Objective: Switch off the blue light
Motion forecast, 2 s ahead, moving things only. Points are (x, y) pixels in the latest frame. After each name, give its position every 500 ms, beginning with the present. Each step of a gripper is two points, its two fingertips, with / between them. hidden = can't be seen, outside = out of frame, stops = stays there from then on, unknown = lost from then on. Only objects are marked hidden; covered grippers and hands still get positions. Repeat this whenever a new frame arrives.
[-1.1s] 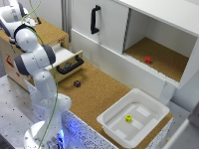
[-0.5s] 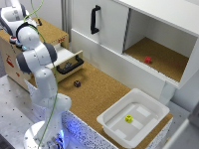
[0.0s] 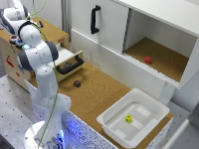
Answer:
gripper: (22, 35)/(22, 35) (22, 35)/(22, 35) (22, 33)/(22, 33) (26, 31)/(25, 31) (38, 31)/(26, 33)

